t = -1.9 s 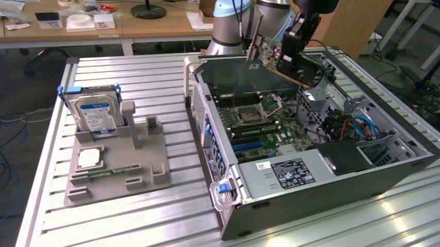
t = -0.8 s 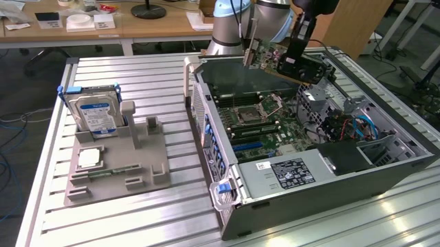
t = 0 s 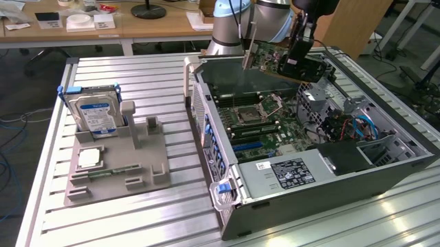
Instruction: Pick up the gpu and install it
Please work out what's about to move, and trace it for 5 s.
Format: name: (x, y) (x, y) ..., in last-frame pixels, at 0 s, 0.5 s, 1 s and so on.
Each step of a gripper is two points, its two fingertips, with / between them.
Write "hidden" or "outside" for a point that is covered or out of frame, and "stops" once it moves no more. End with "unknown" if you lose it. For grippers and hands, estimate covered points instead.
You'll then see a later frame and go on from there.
graphics card: (285, 62) (285, 63) (285, 65) (285, 65) (285, 67) (284, 69) (284, 71) (283, 73) (282, 76) stops
gripper: (287, 67)/(286, 71) (287, 67)/(287, 72) (286, 68)/(287, 73) (286, 68)/(288, 74) (287, 69)/(290, 74) (287, 70)/(290, 75) (285, 73)/(289, 78) (284, 76)/(288, 81) (283, 79)/(287, 84) stops

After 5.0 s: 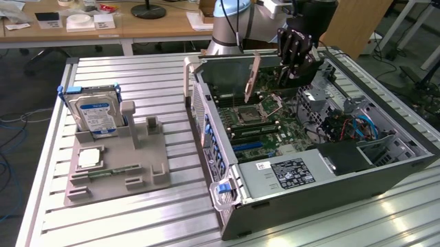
graphics card: (281, 78) (279, 79) (277, 81) (274, 83) (272, 85) (269, 88) (267, 91) (265, 94) (263, 97) (262, 99) (262, 102)
gripper: (282, 79)/(287, 85) (282, 79)/(287, 85) (282, 81)/(286, 87) (280, 84)/(283, 89) (272, 87)/(275, 92) (269, 90)/(272, 96) (268, 94)/(271, 99) (267, 97)/(270, 102) (264, 99)/(267, 104) (264, 100)/(267, 106) (263, 105)/(266, 111)

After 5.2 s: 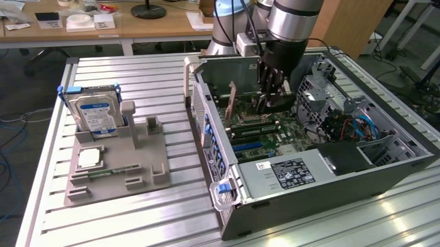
graphics card: (261, 104) (260, 107) (259, 110) (258, 114) (257, 117) (256, 121) (255, 125) (254, 129) (254, 131) stops
gripper: (262, 106)/(266, 111) (262, 108)/(265, 114) (262, 112)/(265, 118) (261, 116)/(264, 122) (259, 119)/(262, 124) (258, 122)/(260, 128) (257, 126)/(259, 132) (255, 129)/(258, 135) (253, 132)/(256, 138) stops

